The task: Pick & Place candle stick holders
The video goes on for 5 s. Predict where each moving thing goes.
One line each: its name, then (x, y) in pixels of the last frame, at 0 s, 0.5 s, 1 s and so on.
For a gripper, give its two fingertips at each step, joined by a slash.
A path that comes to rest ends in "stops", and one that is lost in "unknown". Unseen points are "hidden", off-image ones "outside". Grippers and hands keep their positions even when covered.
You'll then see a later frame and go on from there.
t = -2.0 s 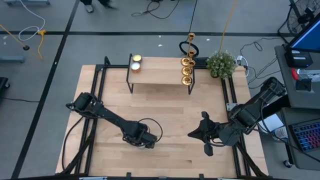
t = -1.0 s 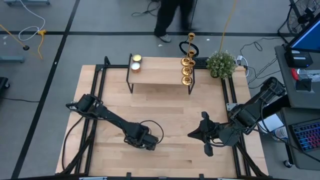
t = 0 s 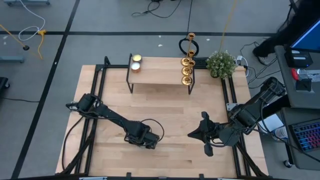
green glass candle jar: (142, 143) (143, 138) (144, 117) (144, 98) (143, 90) (141, 81) (139, 74) (137, 76) stops
robot's left gripper: (137, 144)/(146, 147) (138, 139)/(147, 143) (140, 124)/(148, 129) (139, 94)/(148, 100) (137, 78)/(145, 83) (138, 77)/(144, 83) (135, 75)/(144, 78) (133, 78)/(141, 81) stops
robot's right gripper: (188, 136)/(188, 136) (188, 136)/(188, 136) (188, 136)/(188, 136) (186, 131)/(186, 131) (185, 127)/(185, 127) stops

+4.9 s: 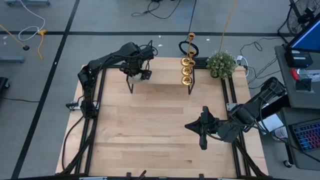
robot's left gripper: (131, 78)/(141, 81) (131, 77)/(142, 81) (131, 77)/(141, 80) (136, 77)/(142, 79) (146, 83)/(146, 83) (143, 80)/(143, 80) (142, 78)/(142, 78) (140, 79)/(140, 79) (144, 67)/(144, 68) (141, 60)/(141, 60) (144, 60)/(144, 60)
robot's right gripper: (185, 126)/(185, 126) (185, 126)/(185, 126) (185, 126)/(185, 126) (185, 124)/(185, 124) (184, 122)/(184, 122) (182, 120)/(182, 120) (182, 119)/(182, 119) (181, 118)/(181, 118) (181, 116)/(181, 116) (179, 113)/(179, 113) (178, 111)/(178, 111)

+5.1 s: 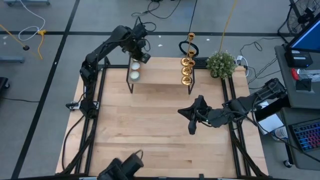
robot's left gripper: (141, 62)/(141, 62) (138, 62)/(138, 62) (141, 67)/(141, 67) (141, 78)/(141, 78) (133, 76)/(133, 76) (129, 72)/(129, 72) (141, 62)/(141, 62) (150, 55)/(150, 55) (145, 57)/(145, 57) stops

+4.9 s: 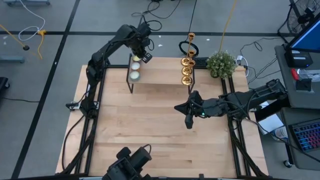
robot's left gripper: (143, 57)/(143, 57) (144, 58)/(144, 58) (146, 62)/(146, 62) (146, 59)/(146, 59) (144, 58)/(144, 58) (144, 58)/(144, 58) (150, 45)/(150, 45) (144, 71)/(144, 71) (150, 91)/(150, 91) (156, 93)/(156, 93) (159, 76)/(159, 76)
robot's right gripper: (174, 107)/(174, 107) (174, 106)/(174, 106) (174, 106)/(174, 106) (174, 107)/(174, 107) (174, 107)/(174, 107) (174, 107)/(174, 107) (173, 105)/(173, 105) (183, 105)/(183, 105) (194, 95)/(194, 95) (202, 86)/(202, 86) (212, 81)/(212, 81)

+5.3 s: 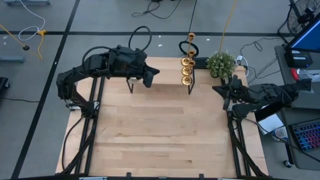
robot's left gripper: (160, 71)/(160, 71) (160, 70)/(160, 70) (159, 72)/(159, 72) (159, 72)/(159, 72) (159, 72)/(159, 72) (159, 70)/(159, 70) (159, 68)/(159, 68) (157, 69)/(157, 69) (129, 72)/(129, 72) (127, 89)/(127, 89) (129, 100)/(129, 100)
robot's right gripper: (213, 86)/(213, 86) (201, 109)/(201, 109) (199, 113)/(199, 113) (198, 108)/(198, 108) (199, 103)/(199, 103) (203, 105)/(203, 105) (201, 106)/(201, 106) stops

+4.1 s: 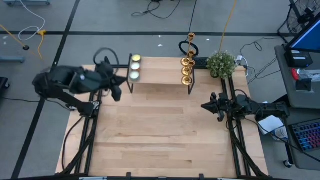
robot's left gripper: (128, 77)/(128, 77) (128, 91)/(128, 91) (130, 101)/(130, 101) (131, 104)/(131, 105) (131, 104)/(131, 104) (130, 107)/(130, 107) stops

